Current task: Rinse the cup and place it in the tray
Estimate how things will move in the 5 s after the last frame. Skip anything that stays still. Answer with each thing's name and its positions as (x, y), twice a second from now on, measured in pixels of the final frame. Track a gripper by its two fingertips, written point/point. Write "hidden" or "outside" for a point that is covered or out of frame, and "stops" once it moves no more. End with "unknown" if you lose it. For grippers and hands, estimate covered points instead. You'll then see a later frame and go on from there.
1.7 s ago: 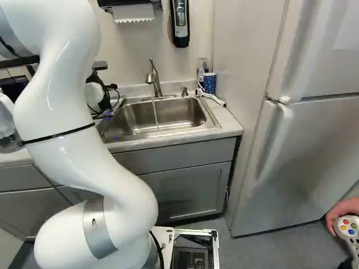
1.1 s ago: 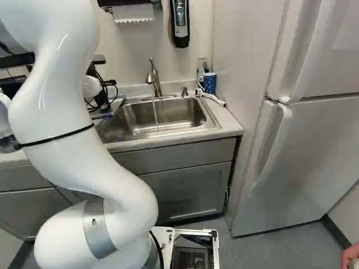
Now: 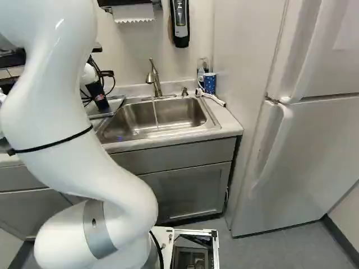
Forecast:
black gripper with orange tips: (88, 79)/(112, 77) (93, 73)/(118, 72) (98, 68)/(123, 66) (106, 63)/(131, 61) (111, 61)/(136, 59) (116, 59)/(141, 57) (121, 57)/(146, 55) (122, 58)/(148, 57) (122, 60)/(149, 59) stops

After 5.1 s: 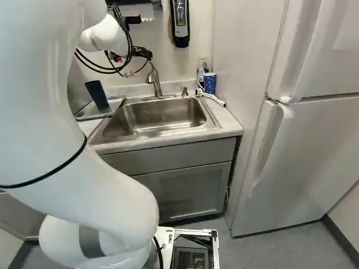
metal faucet handle: (153, 66) (153, 66) (153, 66) (153, 66) (153, 66) (153, 66) (153, 66) (154, 66) (155, 65) (158, 64) (161, 63)
black gripper with orange tips: (122, 62)/(149, 60) (126, 63)/(154, 62) (130, 71)/(158, 70) (132, 84)/(160, 83) (134, 98)/(162, 95) (134, 104)/(163, 100) stops

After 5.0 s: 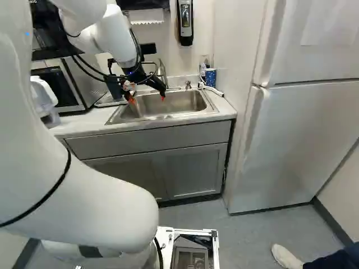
metal faucet handle: (161, 63) (170, 61) (179, 60) (183, 59) stops
black gripper with orange tips: (134, 104)/(163, 101) (134, 104)/(163, 101) (135, 104)/(163, 101) (135, 104)/(163, 101) (135, 104)/(163, 101) (135, 105)/(164, 102) (136, 106)/(164, 104) (137, 108)/(166, 106) (140, 112)/(167, 110) (142, 115)/(169, 114) (145, 119)/(171, 118)

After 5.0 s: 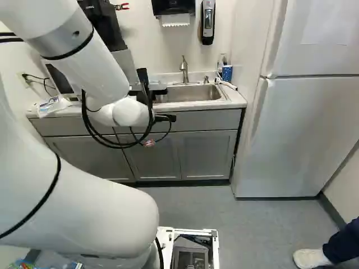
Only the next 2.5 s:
black gripper with orange tips: (145, 119)/(171, 118) (147, 123)/(173, 122) (149, 126)/(175, 125) stops

